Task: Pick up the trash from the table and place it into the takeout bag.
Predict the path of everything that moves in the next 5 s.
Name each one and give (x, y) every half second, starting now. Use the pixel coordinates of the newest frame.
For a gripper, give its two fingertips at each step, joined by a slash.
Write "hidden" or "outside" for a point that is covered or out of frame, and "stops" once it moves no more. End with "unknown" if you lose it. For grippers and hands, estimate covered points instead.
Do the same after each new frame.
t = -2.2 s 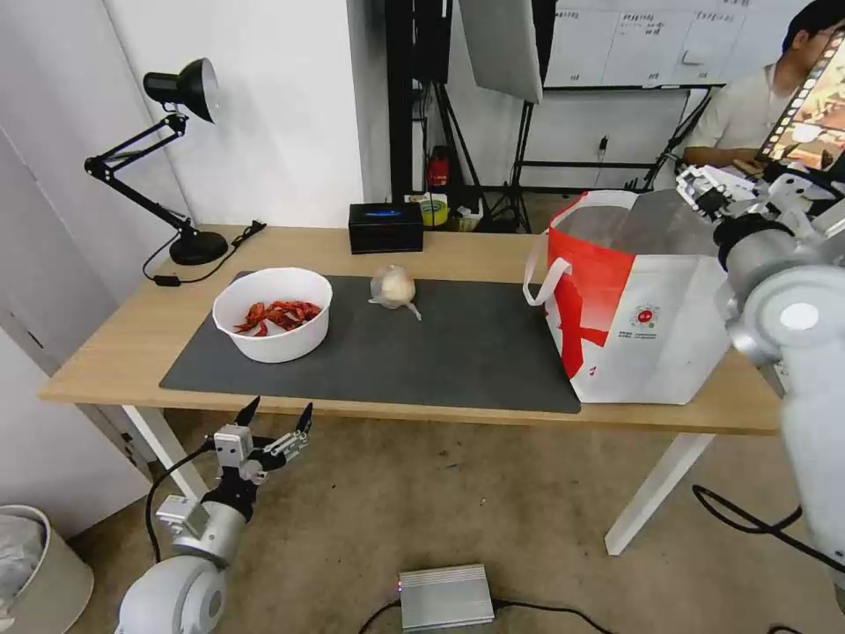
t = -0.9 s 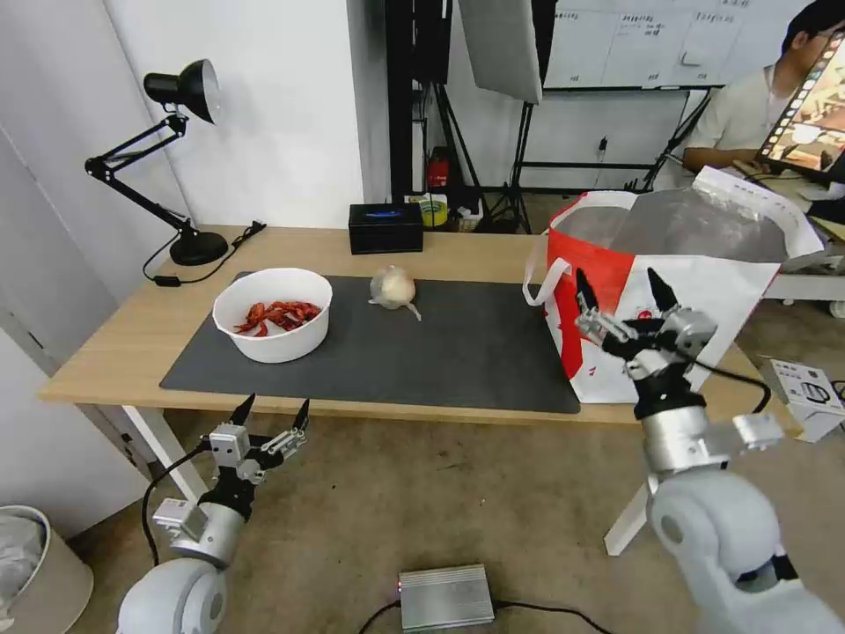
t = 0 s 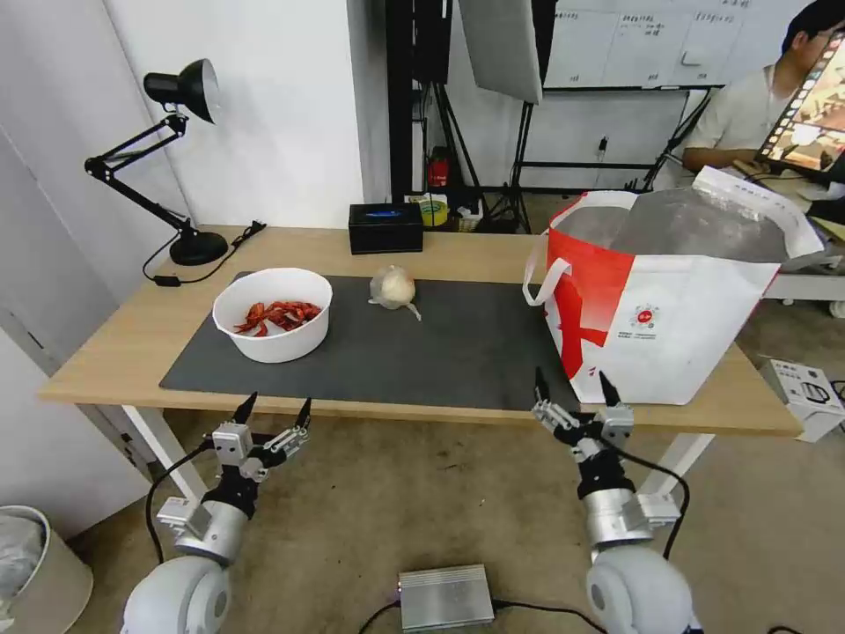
robot's left gripper: (254, 396)/(310, 400) (254, 396)/(310, 400) (251, 398)/(307, 402) (252, 401)/(308, 405) (255, 402)/(311, 406) (248, 405)/(305, 409) (245, 408)/(303, 412) (249, 408)/(307, 413) (256, 410)/(314, 414) (259, 414)/(317, 418) (267, 416)/(324, 420)
robot's right gripper: (599, 374)/(539, 371) (578, 399)/(518, 398) (571, 395)/(511, 395) (569, 359)/(510, 359) (522, 321)/(467, 324) (497, 259)/(445, 260) (461, 205)/(411, 205) (439, 214)/(392, 214) (436, 220)/(391, 220) (431, 250)/(388, 251) (431, 266)/(389, 270)

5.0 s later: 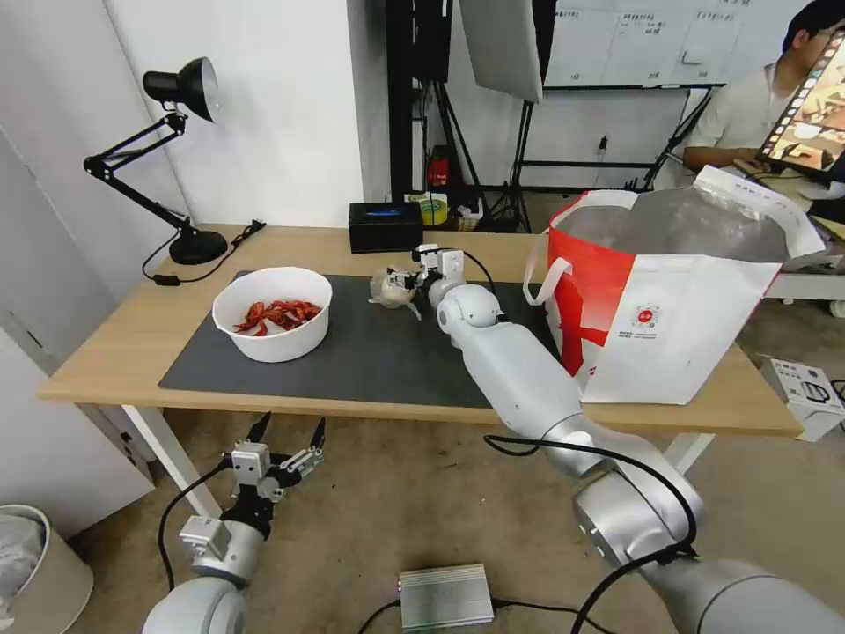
bun in clear plastic bag: (393, 288) (393, 288) (394, 287) (396, 286) (398, 283) (397, 282) (396, 268) (401, 230) (413, 189) (455, 141) (526, 97)
robot's right gripper: (431, 266)/(389, 270) (430, 274)/(389, 280) (432, 277)/(392, 284) (431, 277)/(393, 284) (417, 281)/(400, 284) (409, 285)/(409, 285) (402, 279)/(402, 279) (408, 239)/(407, 239) (422, 201)/(422, 202) (455, 147)/(455, 147) (546, 114)/(546, 115)

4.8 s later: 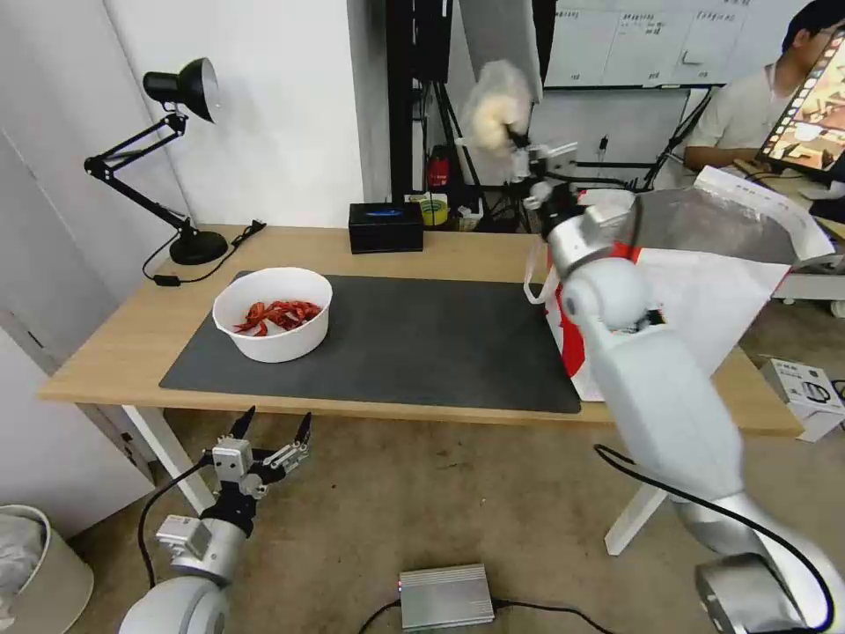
bun in clear plastic bag: (498, 111) (569, 77) (654, 94) (738, 111) (731, 152) (723, 196) (713, 235) hidden hidden hidden hidden
robot's right gripper: (510, 124)/(510, 124) (585, 88)/(585, 88) (710, 49)/(710, 49) (754, 121)/(753, 121) (746, 169)/(746, 169) (744, 189)/(730, 191) (762, 191)/(705, 198) (768, 191)/(689, 200) (745, 155)/(670, 158) (695, 195)/(625, 197) (648, 242)/(582, 246)

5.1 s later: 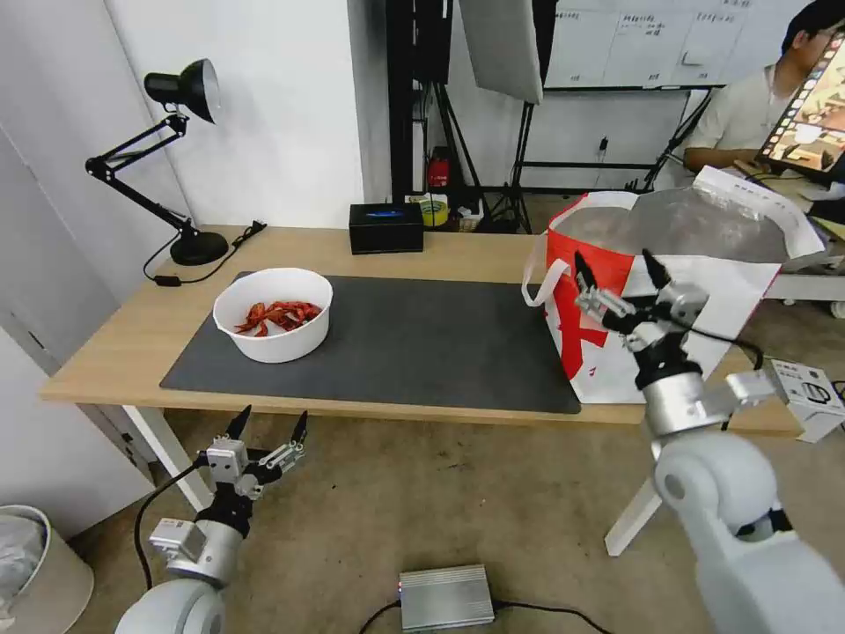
robot's left gripper: (248, 409)/(306, 414) (251, 407)/(309, 412) (251, 402)/(309, 407) (252, 397)/(310, 401) (251, 395)/(309, 399) (247, 379)/(305, 384) (246, 347)/(301, 349) (212, 305)/(266, 305) (203, 279)/(254, 285) (205, 285)/(253, 288) (196, 302)/(244, 304)
robot's right gripper: (641, 258)/(576, 261) (615, 318)/(552, 322) (599, 357)/(537, 360) (596, 387)/(533, 390) (584, 397)/(523, 400) stops

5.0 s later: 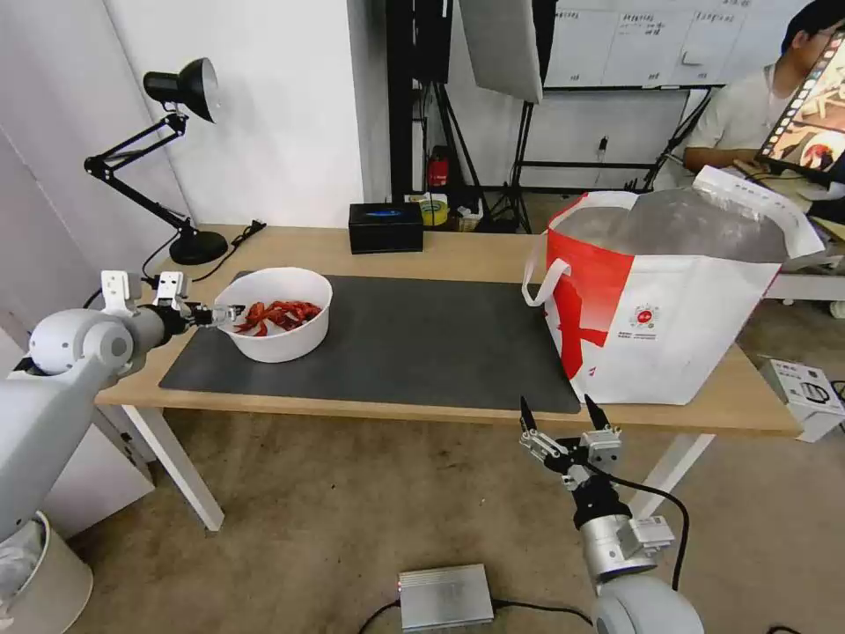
white bowl of crayfish shells: (273, 314) (273, 314) (277, 312) (280, 318) (280, 322) (289, 325) (296, 328) (304, 320) (347, 281) (390, 248) (444, 224)
robot's left gripper: (196, 302)/(244, 304) (198, 314)/(245, 316) (208, 311)/(249, 313) (224, 310)/(239, 311) (234, 309)/(234, 309) (241, 303)/(241, 303) (251, 296)/(251, 296) (255, 290)/(255, 290) (289, 253)/(289, 253) (329, 214)/(329, 214) (377, 185)/(377, 185)

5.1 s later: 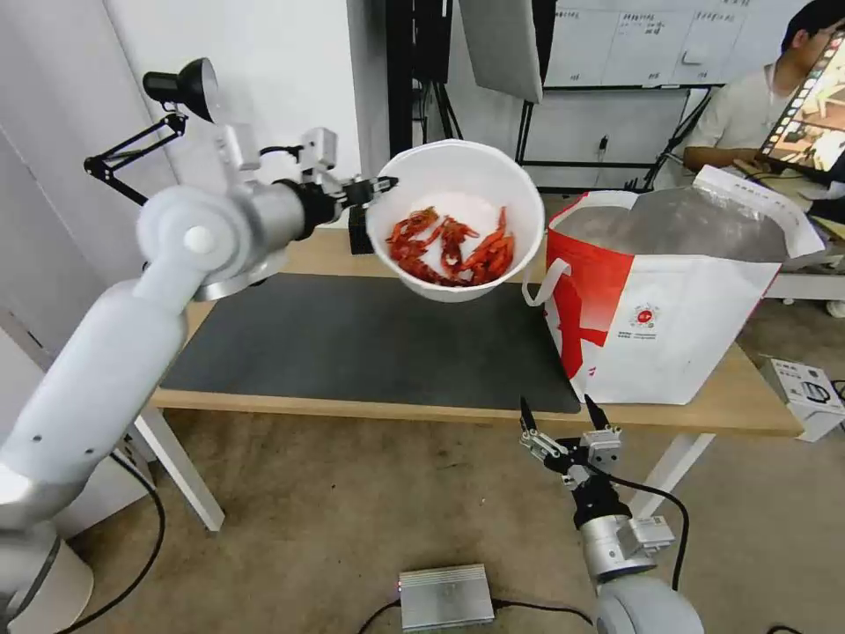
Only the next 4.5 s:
white bowl of crayfish shells: (456, 219) (510, 197) (557, 179) (587, 174) (617, 168) (636, 169) (652, 172) (657, 186) (645, 216) (634, 246)
robot's left gripper: (389, 181)/(389, 181) (448, 152)/(449, 152) (502, 129)/(502, 129) (530, 123)/(530, 123) (553, 118)/(554, 118) (575, 113)/(575, 113) (598, 115)/(599, 115) (593, 141)/(593, 141) (583, 179)/(587, 179) (572, 192)/(590, 190)

